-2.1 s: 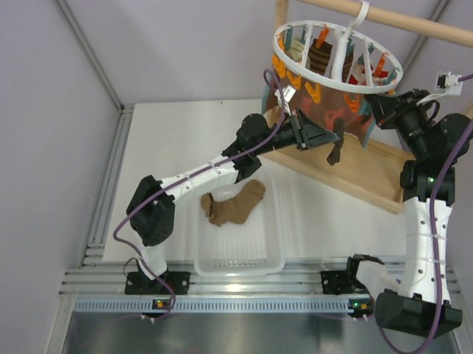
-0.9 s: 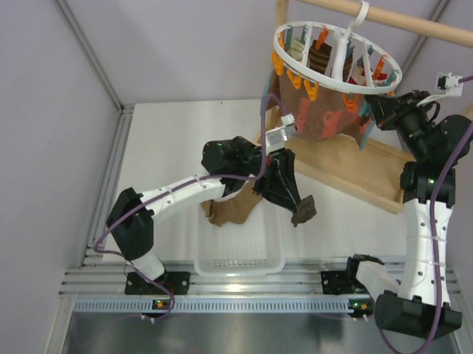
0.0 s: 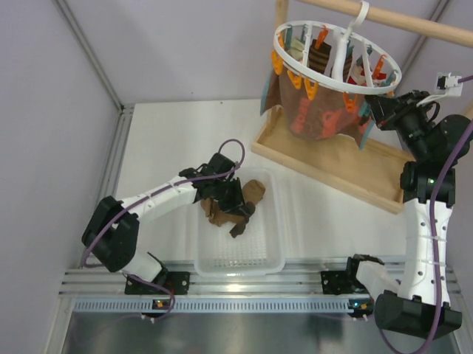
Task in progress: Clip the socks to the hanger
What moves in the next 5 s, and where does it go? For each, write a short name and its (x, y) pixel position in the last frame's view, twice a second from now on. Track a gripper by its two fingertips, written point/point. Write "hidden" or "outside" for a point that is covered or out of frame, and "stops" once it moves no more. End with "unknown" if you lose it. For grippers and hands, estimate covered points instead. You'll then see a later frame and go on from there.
dark brown sock: (243, 219) (250, 218) (257, 211) (259, 209) (259, 209) (288, 183) (319, 158) (338, 152) (353, 144) (353, 135) (350, 133)
robot's left gripper: (248, 215)/(249, 215) (257, 200)/(268, 199) (253, 212)/(248, 230) (254, 229)/(247, 235) (253, 226)/(251, 228) (283, 192)/(283, 192) (318, 151)/(318, 151) (337, 134)/(337, 134) (357, 131)/(357, 131) (352, 122)/(352, 122) (346, 120)/(346, 120)

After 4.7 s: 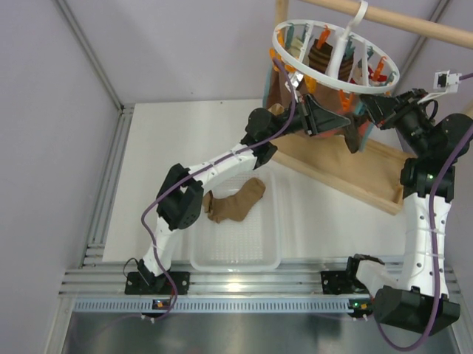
dark brown sock: (353, 132) (349, 133) (345, 135) (341, 136) (341, 135) (342, 134) (344, 134) (343, 137) (342, 137) (333, 148) (298, 170)
robot's left gripper: (349, 120)/(349, 120) (345, 120)/(345, 120) (347, 118)/(347, 118) (347, 117)/(347, 117) (347, 115)/(347, 115) (350, 114)/(350, 114) (352, 116)/(352, 116) (350, 119)/(350, 119) (346, 124)/(346, 124) (346, 126)/(346, 126) (307, 164)/(307, 164)
robot's right gripper: (364, 95)/(365, 95) (364, 94)/(364, 94) (361, 95)/(362, 95) (360, 95)/(360, 95) (359, 94)/(359, 94) (358, 95)/(358, 95) (354, 97)/(357, 96) (353, 102)/(358, 101) (354, 102)/(360, 101) (359, 99)/(366, 98) (365, 97)/(373, 96)

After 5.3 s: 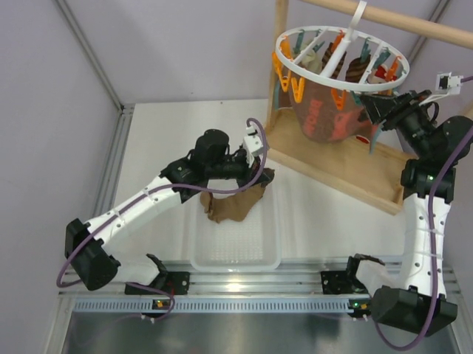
dark brown sock: (263, 178) (249, 197) (251, 210) (252, 221) stops
robot's left gripper: (270, 178)/(270, 178) (255, 185)/(258, 192) (313, 130)/(319, 144) (338, 102)/(348, 120) (346, 96)/(355, 111) (348, 95)/(351, 100) (349, 97)/(352, 102) (353, 97)/(359, 109) (351, 94)/(362, 113) (352, 95)/(363, 114) (352, 90)/(365, 109)
robot's right gripper: (363, 95)/(372, 95) (359, 90)/(365, 90) (359, 92)/(360, 92) (359, 93)/(359, 93) (359, 94)/(359, 94) (358, 94)/(362, 94) (360, 94)/(368, 93) (365, 94)/(371, 93) (373, 95)/(381, 95) (371, 87)/(381, 87) (367, 91)/(379, 90)

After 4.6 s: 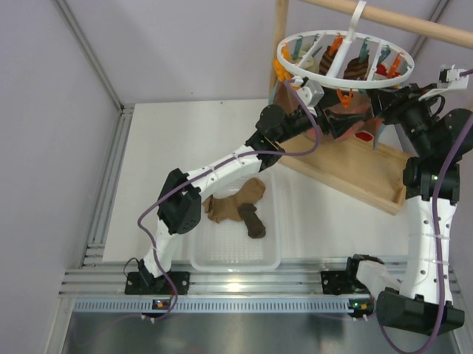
robot's left gripper: (353, 95)/(364, 114) (352, 87)/(366, 107) (360, 89)/(369, 107) (369, 98)/(370, 102) (370, 99)/(371, 103) (370, 100)/(372, 104) (369, 100)/(371, 104) (333, 131)/(341, 153) (275, 198)/(268, 218) (259, 236)/(249, 247) (264, 231)/(253, 241)
robot's right gripper: (370, 87)/(381, 87) (368, 92)/(380, 91) (369, 93)/(381, 92) (368, 93)/(379, 92) (365, 96)/(379, 94) (364, 94)/(380, 92) (370, 92)/(372, 92) (372, 90)/(374, 90) stops

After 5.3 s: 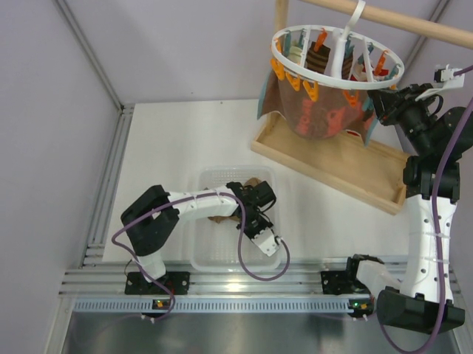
dark brown sock: hidden (271, 198) (316, 152) (349, 135) (358, 127) (355, 122) (351, 120) stops
robot's left gripper: (258, 235)/(256, 238) (282, 194)/(282, 194) (315, 138)/(315, 138) (348, 120)/(348, 120) (354, 112)/(354, 112) (349, 105)/(349, 105) (349, 102)/(349, 102) (351, 101)/(351, 101) (349, 105)/(349, 105) stops

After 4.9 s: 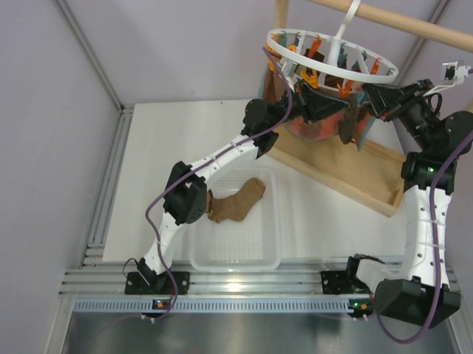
dark brown sock: (349, 122) (348, 125) (352, 124) (355, 123) (356, 122) (361, 122) (361, 123) (354, 119) (358, 117) stops
robot's left gripper: (350, 104)/(350, 104) (349, 110)/(349, 110) (353, 108)/(353, 108) (355, 109)/(355, 109) (356, 108)/(356, 108) (359, 108)/(359, 108) (354, 121)/(355, 126) (328, 148)/(330, 155) (269, 152)/(277, 167) (214, 172)/(228, 183) (207, 184)/(218, 194)
robot's right gripper: (366, 84)/(367, 84) (366, 84)/(368, 84) (366, 84)/(368, 83) (365, 84)/(367, 84) (365, 84)/(366, 84) (361, 87)/(366, 86) (362, 88)/(369, 88) (365, 97)/(384, 97) (354, 126)/(381, 112) (347, 152)/(374, 131) (344, 162)/(367, 146)

